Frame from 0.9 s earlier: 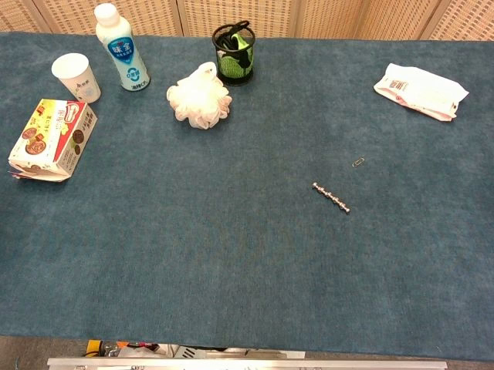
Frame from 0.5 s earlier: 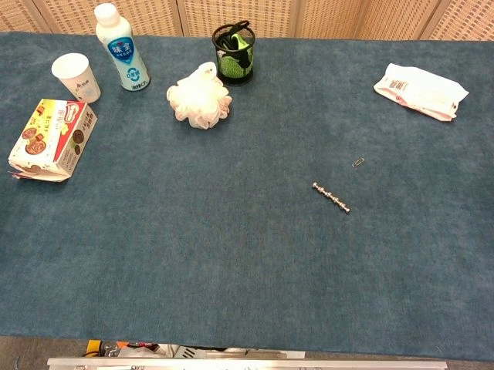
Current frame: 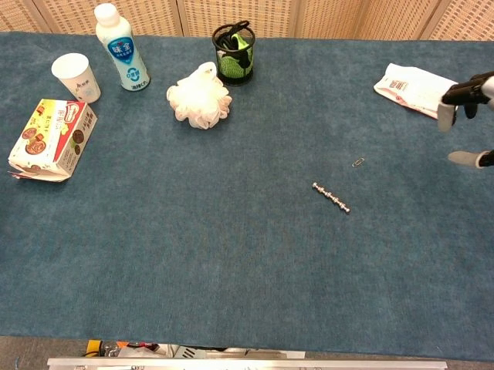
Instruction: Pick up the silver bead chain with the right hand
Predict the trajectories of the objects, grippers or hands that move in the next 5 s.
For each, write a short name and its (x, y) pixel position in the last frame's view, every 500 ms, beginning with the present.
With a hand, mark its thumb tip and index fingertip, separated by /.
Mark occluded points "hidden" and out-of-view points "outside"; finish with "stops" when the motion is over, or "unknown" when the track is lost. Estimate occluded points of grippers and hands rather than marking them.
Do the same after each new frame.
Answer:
silver bead chain: (331, 197) (331, 197) (331, 197) (331, 197) (331, 197) (327, 197) (323, 196) (322, 195) (323, 194) (318, 194) (325, 178)
silver five-fingered robot hand: (450, 156)/(444, 129) (389, 180)/(369, 160) (365, 196)/(340, 181) (359, 203)/(335, 191) (352, 205)/(328, 194) (342, 207)/(320, 197) (330, 209)/(313, 202) (327, 210)/(313, 205) (327, 211)/(314, 206) (324, 209)/(313, 206) (332, 192)/(322, 187)

